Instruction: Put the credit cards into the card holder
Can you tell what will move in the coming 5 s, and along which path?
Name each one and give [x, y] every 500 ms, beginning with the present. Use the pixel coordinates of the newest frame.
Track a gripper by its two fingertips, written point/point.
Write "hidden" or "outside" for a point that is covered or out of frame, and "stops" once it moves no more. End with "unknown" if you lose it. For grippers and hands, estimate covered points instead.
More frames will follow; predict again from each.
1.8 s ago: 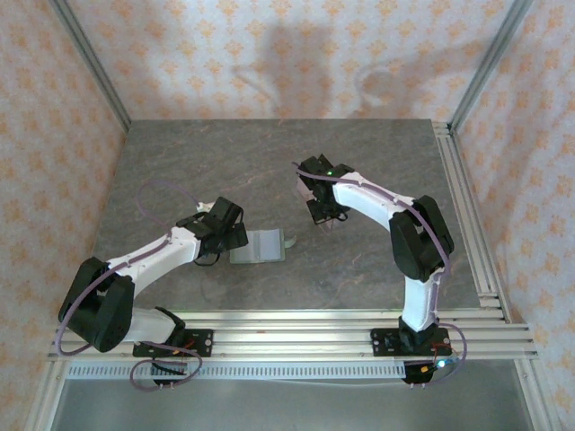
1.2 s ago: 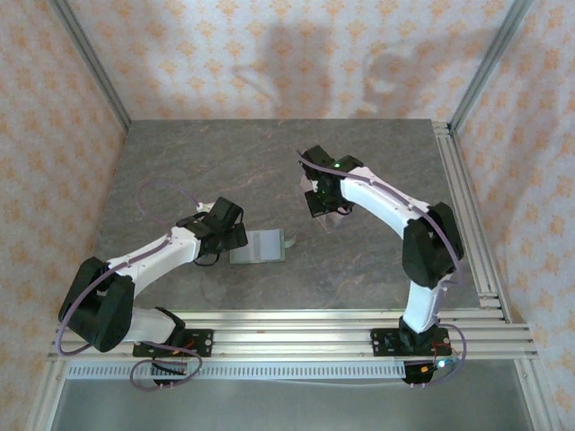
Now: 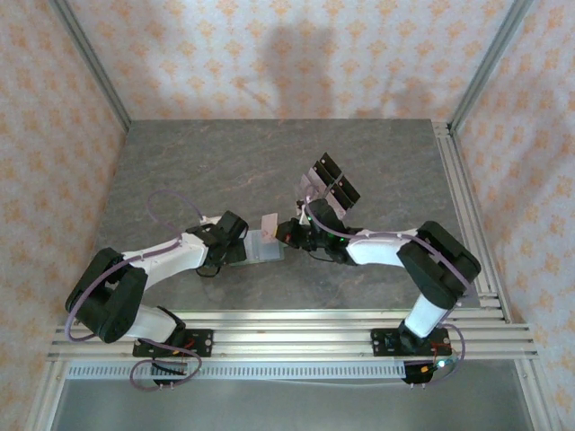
pink credit card: [270, 228] [266, 236] [262, 242] [261, 243] [259, 245] stops
robot's left gripper: [203, 257]/[234, 251] [203, 257]/[234, 251] [203, 257]/[234, 251] [202, 257]/[234, 251] [202, 257]/[234, 251] [202, 257]/[234, 251] [202, 257]/[233, 251] [193, 257]/[225, 249] [193, 259]/[225, 252] [188, 256]/[219, 246] [190, 257]/[221, 247]
robot's right gripper: [275, 233]/[275, 233] [270, 241]/[270, 241] [270, 247]/[270, 247] [267, 248]/[267, 248] [266, 249]/[266, 249] [265, 250]/[265, 250] [263, 250]/[263, 250] [261, 249]/[261, 249] [256, 248]/[262, 250] [262, 242]/[268, 242] [273, 243]/[273, 243]

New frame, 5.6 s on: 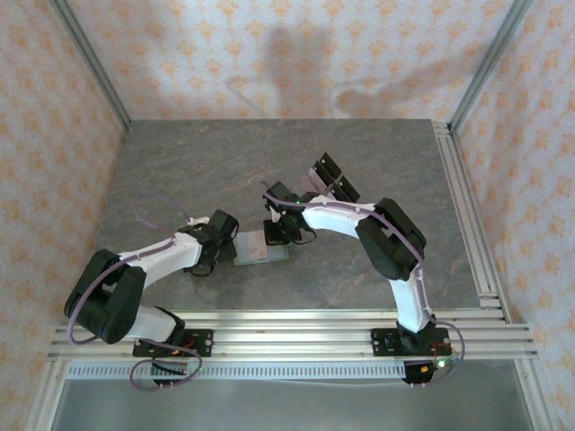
pink credit card: [257, 245] [253, 246] [251, 247] [245, 247] [251, 247] [256, 247] stops
robot's left gripper: [193, 259]/[223, 250] [193, 259]/[224, 250] [193, 259]/[224, 249] [194, 259]/[224, 249] [194, 259]/[224, 249] [194, 259]/[224, 249] [194, 259]/[224, 250] [194, 259]/[224, 250] [194, 259]/[224, 249] [210, 245]/[241, 239] [214, 247]/[246, 243]
robot's right gripper: [271, 243]/[271, 243] [263, 243]/[263, 243] [263, 244]/[263, 244] [256, 245]/[256, 245] [261, 249]/[263, 248] [265, 245]/[271, 244] [261, 241]/[265, 240] [259, 245]/[266, 245] [256, 242]/[264, 241] [278, 239]/[290, 239] [279, 244]/[291, 243]

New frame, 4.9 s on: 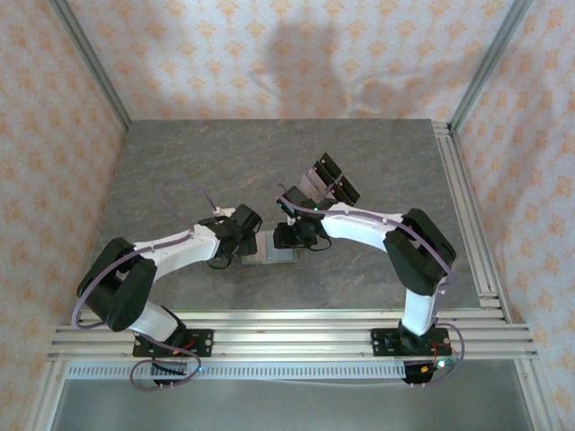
robot's left gripper: [214, 247]/[246, 243] [214, 248]/[245, 244] [214, 248]/[246, 244] [214, 249]/[245, 245] [214, 249]/[246, 245] [211, 247]/[243, 242] [214, 254]/[245, 247] [226, 258]/[256, 252] stops
robot's right gripper: [279, 244]/[291, 243] [279, 244]/[291, 244] [278, 246]/[290, 245] [267, 246]/[278, 247] [262, 243]/[273, 245] [258, 241]/[269, 243] [258, 242]/[269, 245] [258, 242]/[268, 245] [257, 242]/[268, 245] [256, 241]/[267, 244] [255, 232]/[265, 235]

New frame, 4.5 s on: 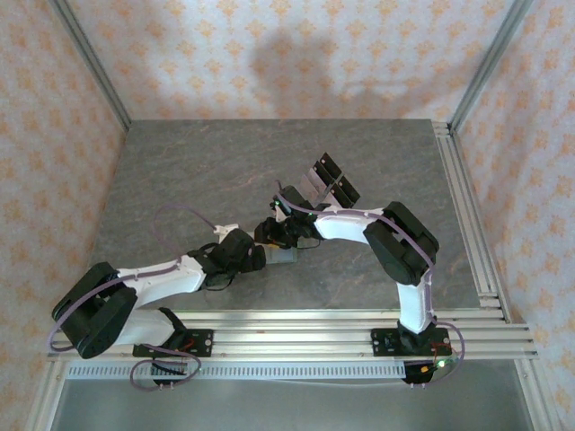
robot's left gripper: [229, 259]/[259, 254] [229, 259]/[259, 254] [229, 258]/[259, 254] [217, 251]/[247, 242] [209, 257]/[240, 248] [217, 246]/[249, 240] [217, 243]/[248, 238] stops
robot's right gripper: [256, 241]/[267, 244] [254, 233]/[265, 236] [261, 226]/[271, 230] [248, 236]/[258, 240] [241, 233]/[251, 238] [296, 180]/[308, 180] [331, 203]/[339, 201] [334, 208]/[342, 205] [334, 209]/[338, 207] [330, 209]/[334, 208] [329, 206]/[332, 205]

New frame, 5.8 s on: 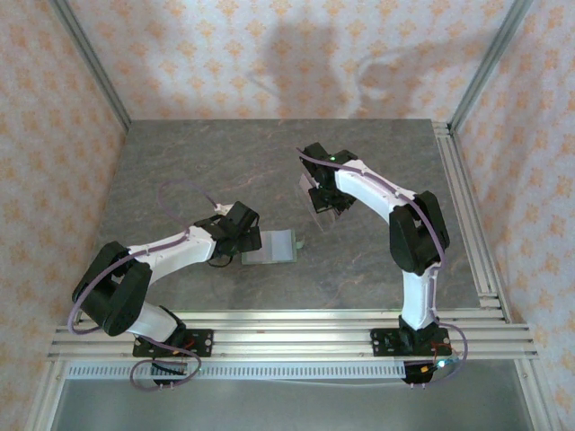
pink credit card: [327, 208] [312, 216] [297, 224] [283, 231] [278, 236] [275, 242] [273, 245] [270, 244] stops
robot's left gripper: [221, 243]/[252, 238] [220, 243]/[252, 238] [219, 238]/[251, 236] [222, 244]/[254, 244] [221, 248]/[252, 246] [216, 250]/[248, 248] [212, 250]/[244, 248] [209, 255]/[241, 252] stops
robot's right gripper: [329, 205]/[329, 205] [324, 190]/[324, 190] [303, 205]/[303, 205] [288, 230]/[288, 230] [284, 237]/[284, 237] [281, 242]/[281, 242] [280, 245]/[280, 245] [276, 243]/[276, 243] stops

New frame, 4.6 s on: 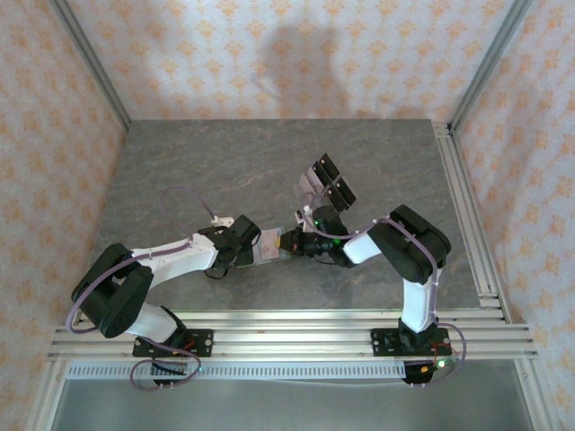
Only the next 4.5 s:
pink credit card: [270, 244] [266, 245] [264, 245] [261, 245] [259, 246] [258, 247] [258, 247] [258, 247] [255, 247] [252, 248]
robot's left gripper: [209, 255]/[241, 252] [209, 255]/[241, 252] [209, 255]/[241, 252] [209, 255]/[241, 252] [208, 255]/[240, 251] [195, 253]/[227, 245] [190, 262]/[222, 254] stops
robot's right gripper: [277, 244]/[277, 244] [273, 245]/[273, 245] [271, 245]/[271, 245] [268, 245]/[268, 245] [265, 245]/[267, 246] [273, 238]/[276, 238] [274, 237]/[274, 237] [272, 245]/[272, 245] [265, 246]/[265, 246] [257, 245]/[257, 245]

